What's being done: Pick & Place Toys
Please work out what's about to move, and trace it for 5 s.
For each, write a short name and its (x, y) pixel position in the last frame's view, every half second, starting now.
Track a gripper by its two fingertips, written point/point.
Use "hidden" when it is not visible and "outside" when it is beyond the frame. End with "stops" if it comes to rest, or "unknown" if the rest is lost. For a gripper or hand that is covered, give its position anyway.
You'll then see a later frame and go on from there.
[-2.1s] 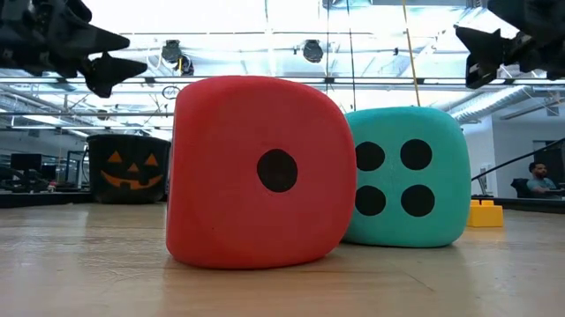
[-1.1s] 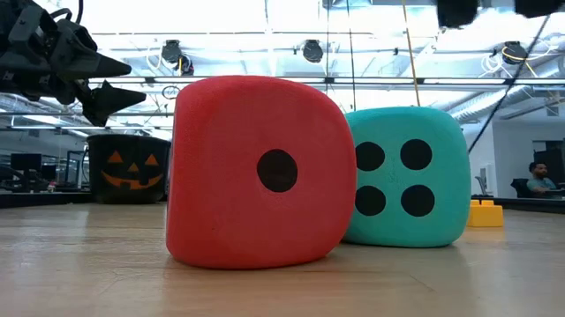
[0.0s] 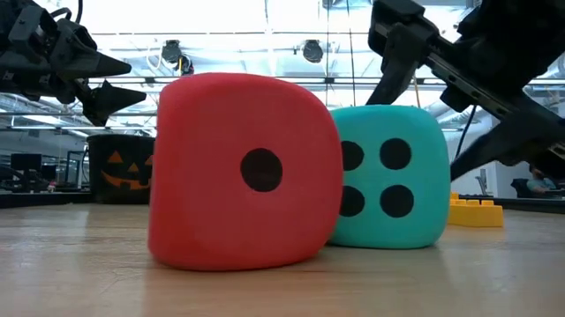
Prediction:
red foam die: (244, 172) (239, 171) (234, 171) stops
teal foam die: (378, 176) (354, 137) (331, 98) (310, 75) (305, 106) hidden hidden hidden hidden hidden hidden
robot's right gripper: (435, 156)/(378, 118) (419, 132)/(394, 117) (394, 40)/(384, 37) (336, 48)/(334, 47) (328, 109)/(328, 108) (322, 156)/(322, 156) (319, 163)/(318, 160) (316, 160)/(317, 154) (309, 142)/(310, 137) (311, 113)/(312, 113) (370, 67)/(370, 68)

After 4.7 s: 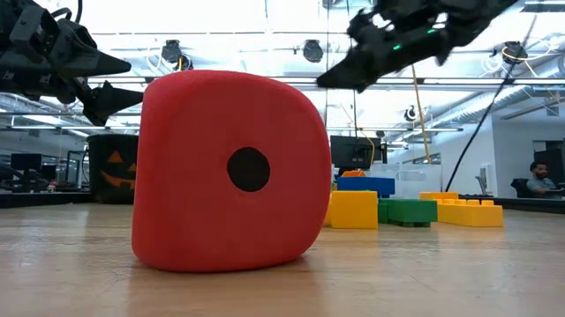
robot's left gripper: (147, 96)/(131, 68) (147, 96)/(131, 68) (148, 86)/(131, 56) (151, 78)/(139, 43) (158, 99)/(153, 67) (154, 136)/(163, 104) (153, 159)/(164, 128) (164, 160)/(169, 114) (183, 138)/(175, 74) (227, 150)/(227, 61) (211, 183)/(215, 100)
robot's right gripper: (326, 85)/(326, 87) (392, 60)/(392, 60) (420, 58)/(420, 58) (424, 70)/(424, 70) stops

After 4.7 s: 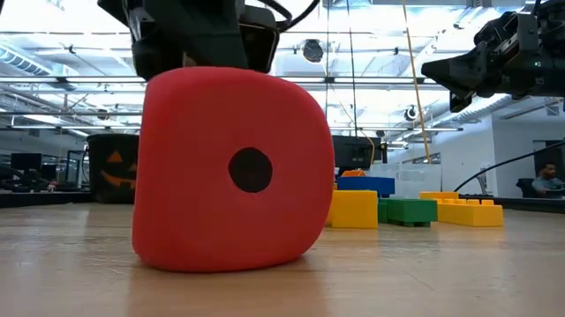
red foam die: (232, 169) (233, 169) (260, 131) (287, 94) (306, 77) (302, 143) (300, 166) (302, 180) stops
robot's left gripper: (217, 180)/(226, 95) (205, 175)/(206, 119) (212, 159)/(213, 132) (270, 30)/(272, 10) (303, 61)/(304, 60) (303, 132)/(303, 136) (305, 145)/(305, 151) (308, 112)/(313, 125) outside (168, 38)/(158, 18) (148, 73)/(145, 58)

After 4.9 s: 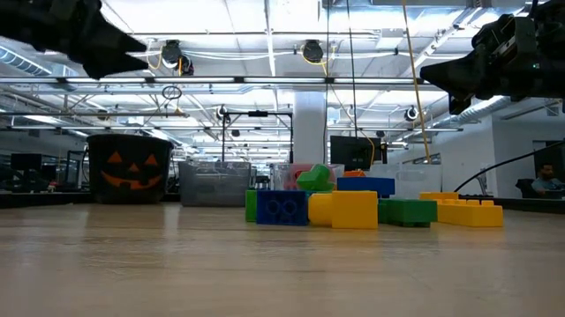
small yellow block: (439, 205) (439, 205) (439, 205) (439, 205) (439, 205) (439, 205) (439, 205) (439, 205) (441, 203) (441, 189) (436, 185)
robot's left gripper: (150, 67)/(148, 51) (144, 83)/(142, 66) (148, 90)/(146, 73) stops
robot's right gripper: (423, 76)/(423, 76) (423, 76)/(423, 76) (423, 73)/(423, 74) (422, 73)/(422, 73) (432, 11)/(431, 12) outside (395, 124)/(389, 125) (445, 180)/(429, 180) (444, 190)/(430, 189) (438, 174)/(432, 175) (432, 163)/(432, 163)

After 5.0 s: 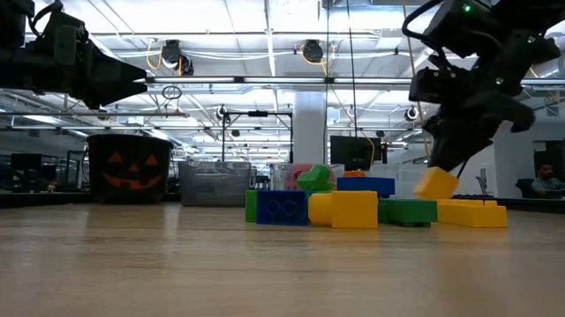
small yellow block: (436, 185) (427, 196) (421, 203) (416, 203) (408, 195) (380, 155) (371, 147) (372, 166) hidden hidden hidden
robot's right gripper: (432, 163)/(432, 163) (413, 124)/(413, 124) (418, 161)/(409, 157) (437, 198)/(423, 194) (432, 194)/(425, 192) (395, 158)/(396, 157) (386, 147)/(390, 147) (385, 178)/(390, 178) (378, 172)/(387, 172) (390, 107)/(396, 117) (469, 121)/(457, 144)

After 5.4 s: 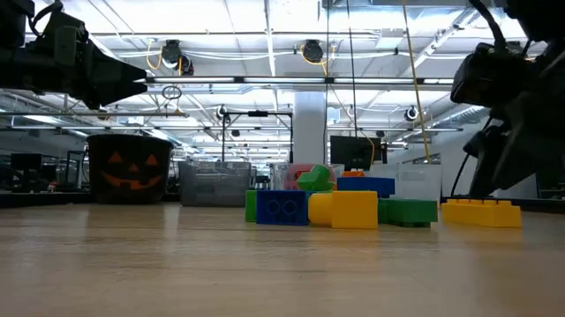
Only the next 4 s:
long yellow studded block: (481, 213) (482, 213) (476, 213) (448, 210) (442, 210) (439, 208) (434, 207) (412, 167) (388, 134)
robot's right gripper: (493, 149)/(477, 166) (475, 150)/(474, 160) (479, 180)/(471, 180) (421, 160)/(415, 156) (440, 167)/(442, 169) (444, 189)/(449, 190) (450, 194)/(446, 193) (440, 168)/(440, 170) (381, 111)/(384, 112)

